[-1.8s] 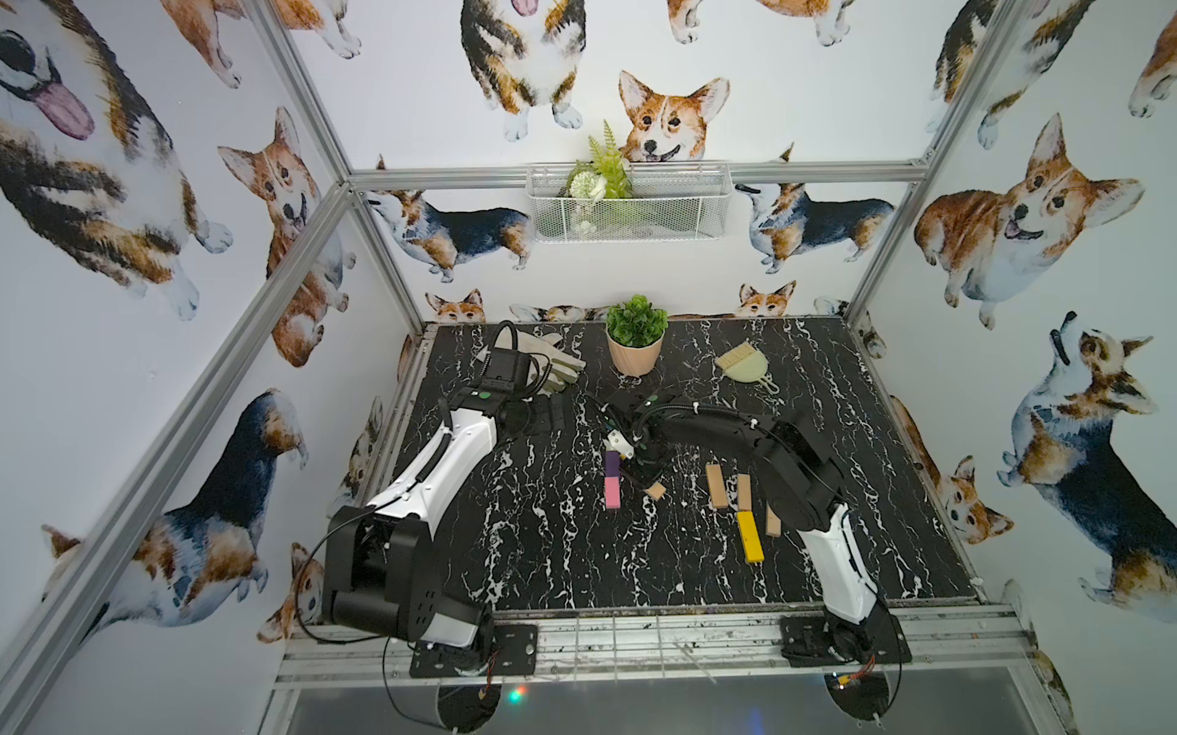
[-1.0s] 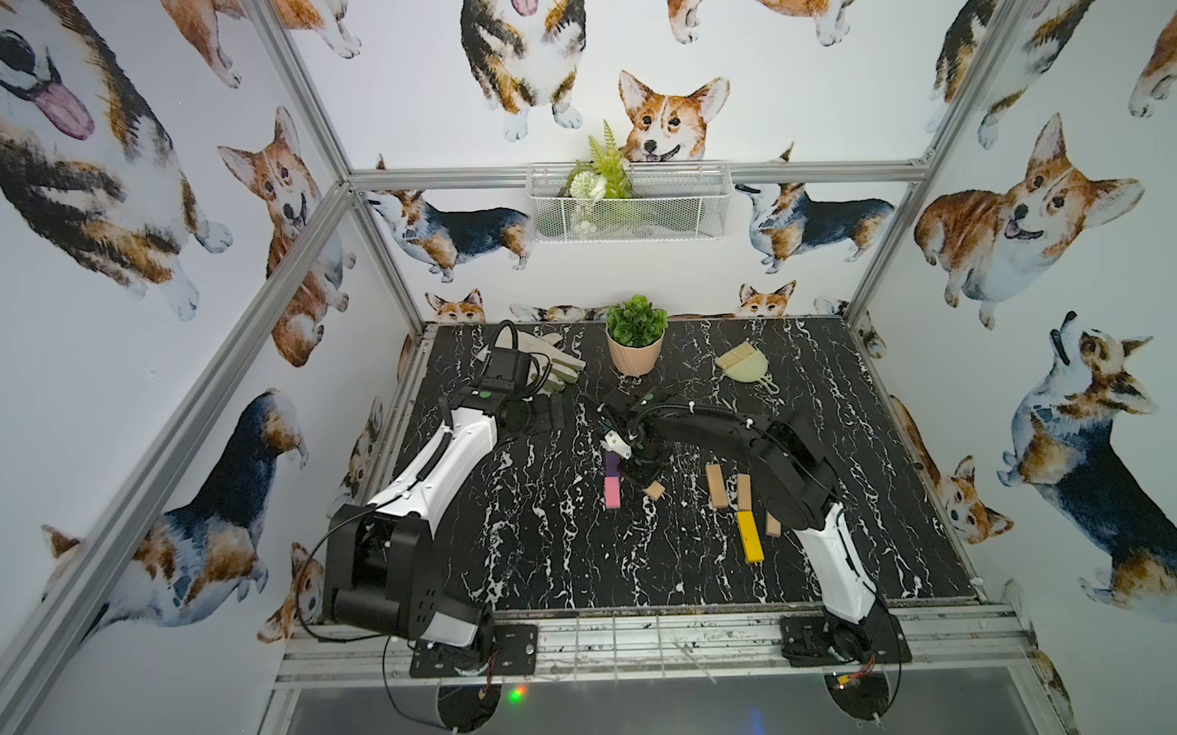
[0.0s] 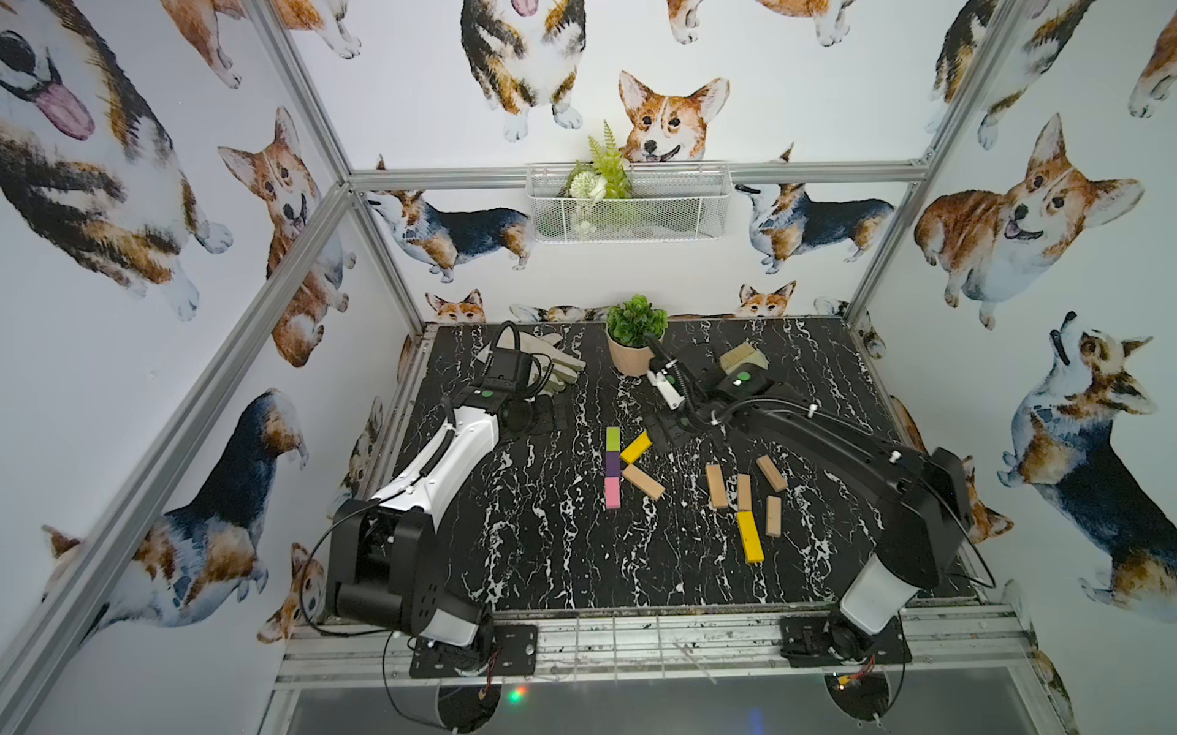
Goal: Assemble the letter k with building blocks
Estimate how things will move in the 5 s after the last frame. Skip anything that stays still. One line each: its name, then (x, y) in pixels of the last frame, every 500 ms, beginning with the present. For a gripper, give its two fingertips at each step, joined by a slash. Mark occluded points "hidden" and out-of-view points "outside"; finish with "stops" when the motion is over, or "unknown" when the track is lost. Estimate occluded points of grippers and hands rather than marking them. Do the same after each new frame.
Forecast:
plain wooden block: (743, 491) (743, 491) (743, 491) (743, 491) (743, 491) (741, 491) (739, 458) (695, 428) (677, 430) stops
right gripper: (668, 443)/(690, 430) (741, 461)/(767, 456) (736, 470)/(760, 467) (734, 481)/(758, 480) (732, 489)/(756, 487) (732, 489)/(750, 487) (730, 454)/(748, 454) (686, 424)/(704, 424) (668, 426)/(686, 426) stops

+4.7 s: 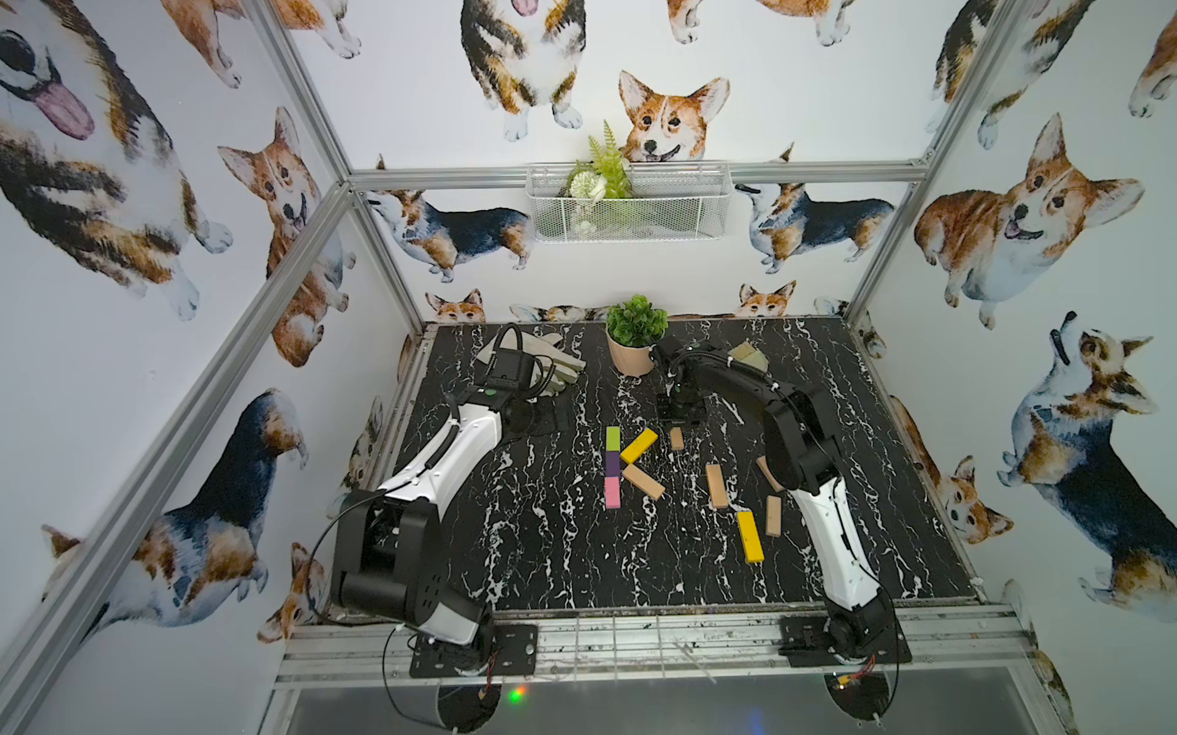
plain wooden block: (772, 516) (772, 516) (772, 516) (772, 516) (772, 516) hidden hidden hidden hidden (756, 498) (756, 497)
left gripper: (539, 434)/(563, 430) (539, 434)/(563, 430) (555, 442)/(580, 438) (613, 447)/(635, 441) (711, 484)/(735, 475) (768, 528)/(794, 519) (773, 541)/(799, 531) (765, 529)/(790, 523) (758, 515)/(781, 515) (751, 500)/(771, 507) (748, 491)/(766, 501)
right gripper: (666, 430)/(684, 430) (666, 421)/(690, 421) (723, 438)/(747, 440) (772, 455)/(794, 460) (813, 471)/(833, 478) (838, 482)/(857, 491) stops

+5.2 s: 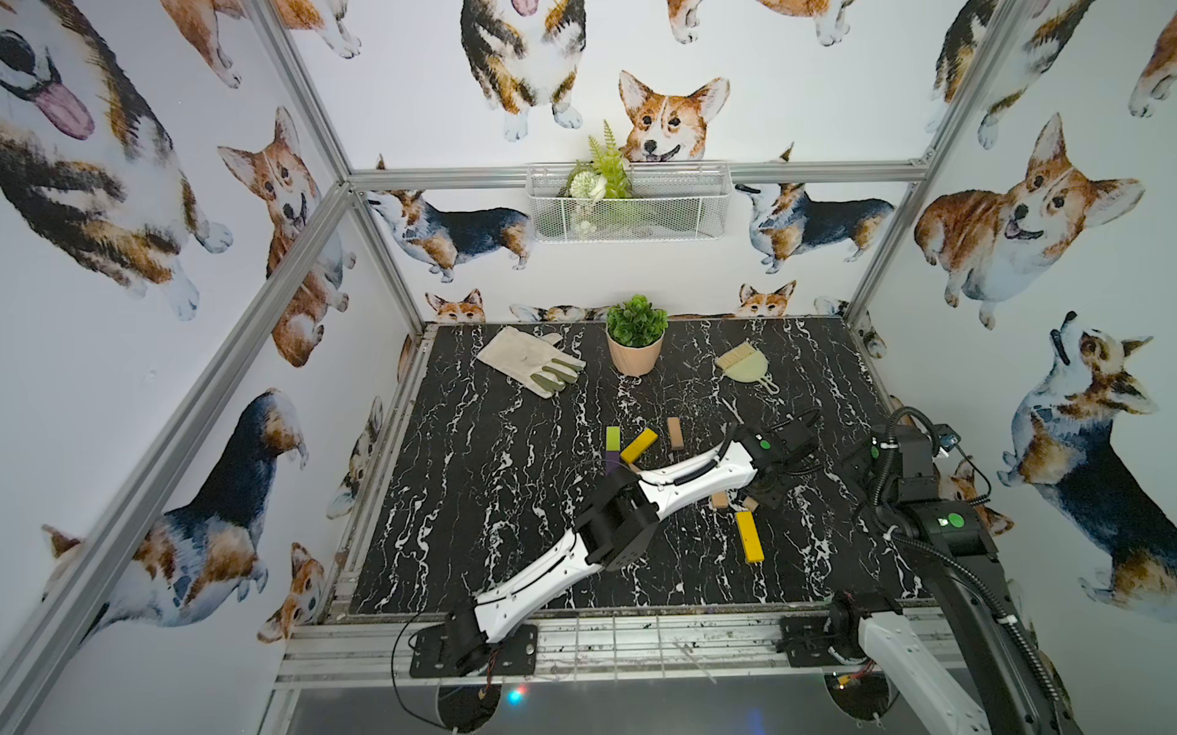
plain wooden block: (756, 496) (739, 481) (722, 466) (690, 465) (679, 470) stops
left gripper: (748, 491)/(765, 500) (736, 475)/(751, 484) (723, 459)/(737, 468) (686, 457)/(701, 465) (672, 464)/(689, 466) (671, 463)/(688, 464) (671, 462)/(688, 463) (671, 461)/(688, 463) (671, 461)/(688, 463) (670, 454)/(694, 456) (668, 432)/(692, 435)
right gripper: (835, 483)/(853, 492) (835, 484)/(853, 493) (835, 485)/(853, 494) (832, 483)/(851, 492) (830, 483)/(848, 492) (828, 481)/(846, 491) (828, 481)/(846, 491) (828, 481)/(846, 491) (828, 481)/(846, 491) (821, 474)/(840, 483) (800, 461)/(821, 467)

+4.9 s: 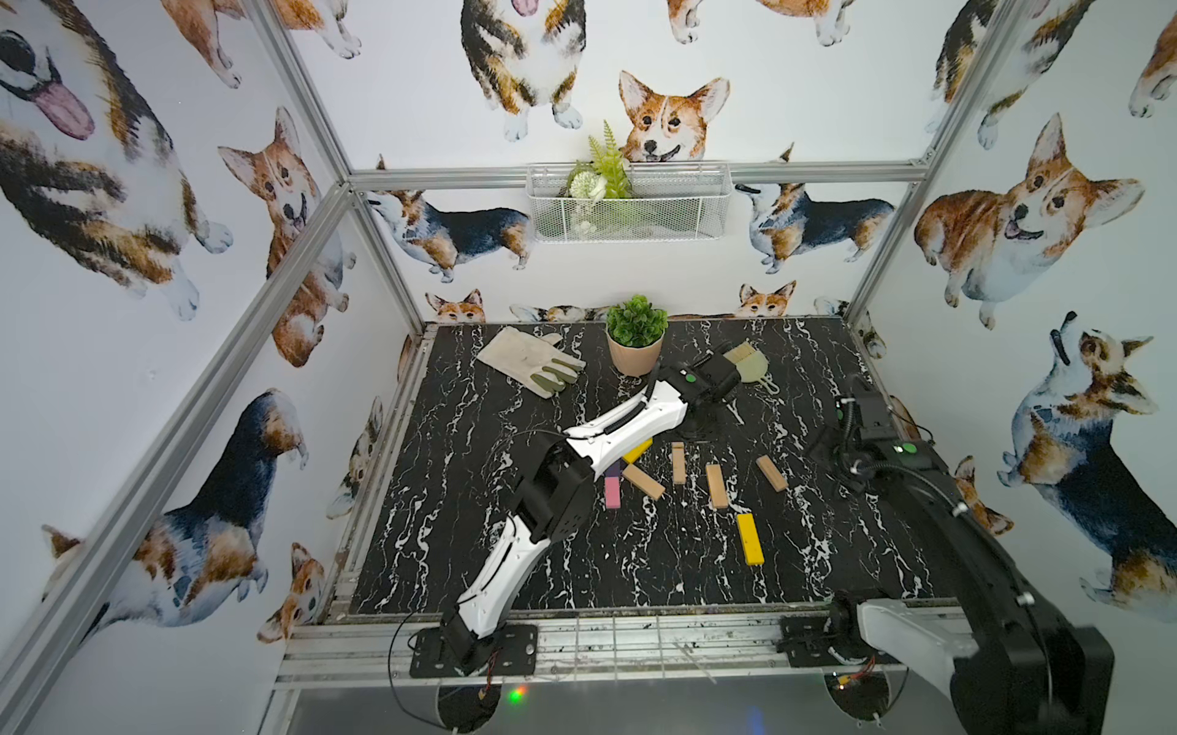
plain wooden block: (771, 474) (771, 474) (771, 474) (765, 473) (745, 468) (710, 486) (684, 506) stops
left gripper: (679, 432)/(703, 435) (625, 432)/(651, 432) (620, 441)/(646, 441) (618, 445)/(644, 445) (618, 445)/(644, 445) (596, 437)/(622, 436) (579, 432)/(605, 430) stops
right gripper: (809, 459)/(829, 467) (765, 469)/(789, 470) (761, 471)/(784, 470) (756, 471)/(774, 471) (736, 466)/(754, 466) (700, 483)/(719, 482) (675, 502)/(693, 500) stops

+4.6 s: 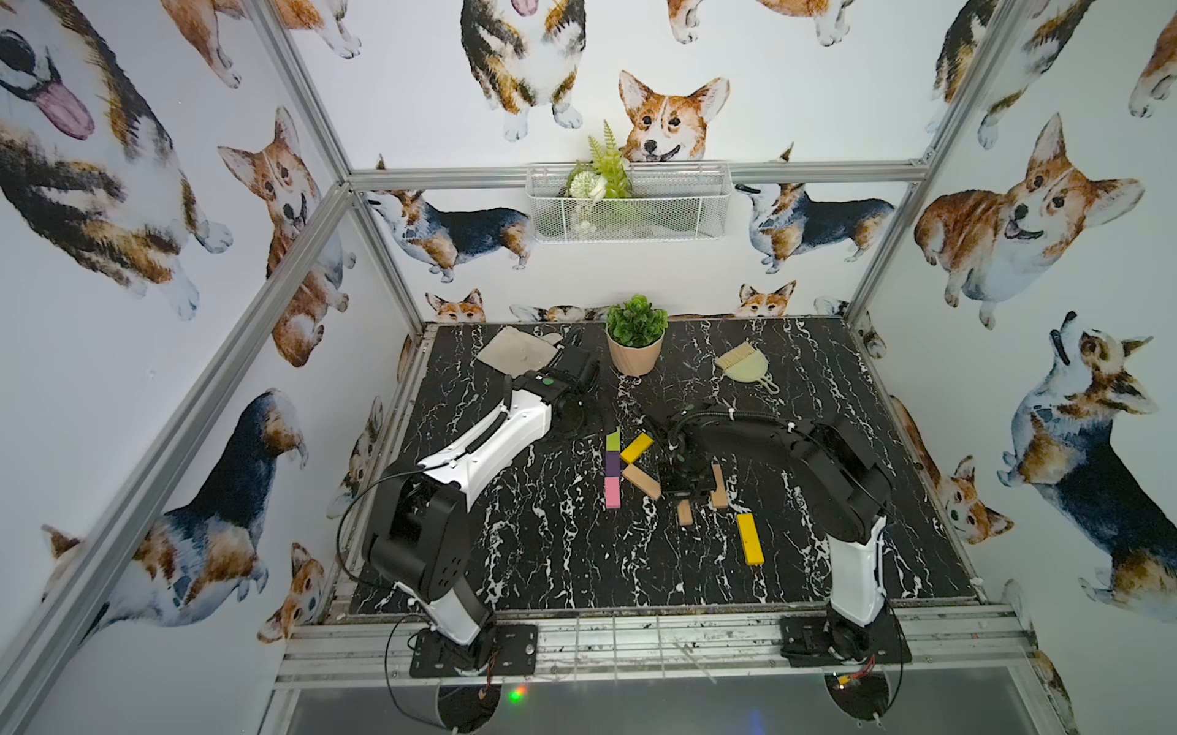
longer wooden block: (715, 485) (715, 485) (715, 485) (715, 485) (715, 485) (715, 485) (715, 485) (719, 475) (710, 442) (705, 437) (700, 438)
right gripper: (675, 505)/(693, 503) (674, 502)/(692, 500) (673, 498)/(691, 496) (670, 489)/(695, 488) (687, 461)/(712, 460) (701, 476)/(726, 474) (706, 483)/(725, 483) (711, 470)/(730, 473) (705, 434)/(722, 441) (700, 429)/(715, 438) (695, 430)/(709, 440)

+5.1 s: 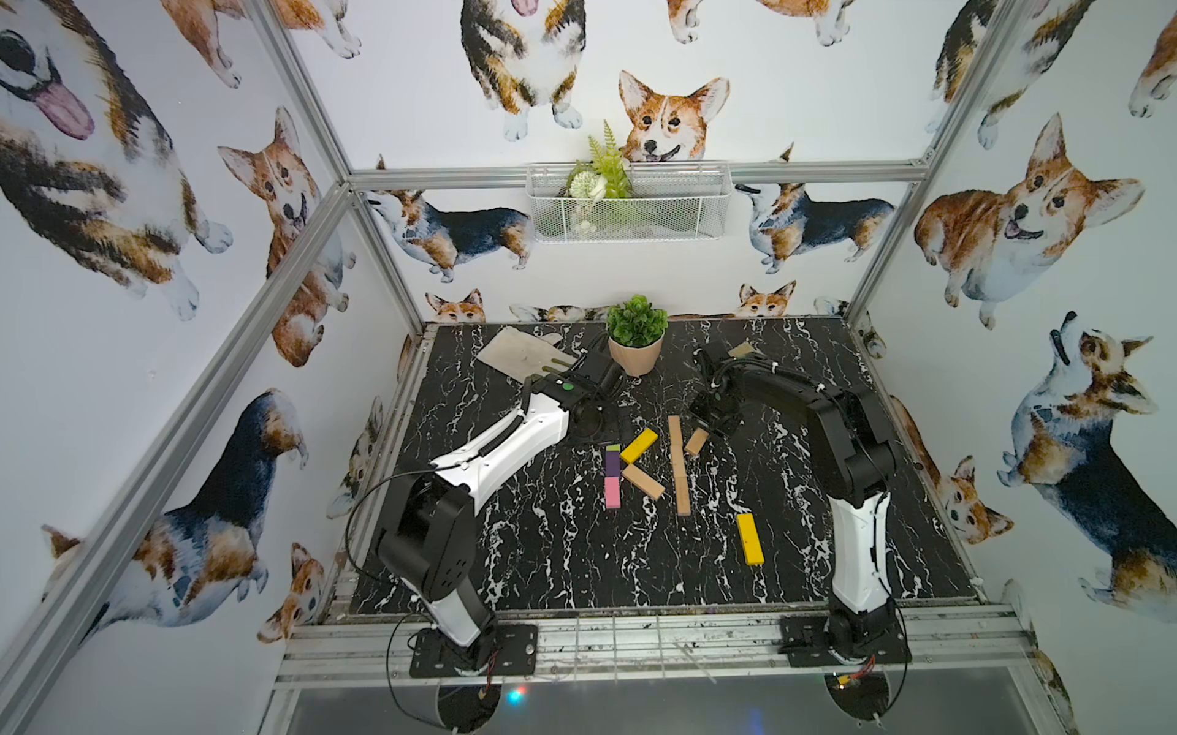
long yellow block: (750, 538) (750, 538) (750, 538) (750, 538) (750, 538) (750, 536) (746, 519) (731, 489) (718, 486) (711, 481) (708, 478)
right gripper: (693, 432)/(708, 441) (691, 432)/(706, 441) (690, 430)/(710, 443) (710, 426)/(732, 435) (741, 522)/(766, 520) (739, 534)/(761, 532) (735, 518)/(755, 514) (723, 492)/(740, 482) (712, 490)/(727, 477) (705, 487)/(720, 474) (703, 484)/(718, 471)

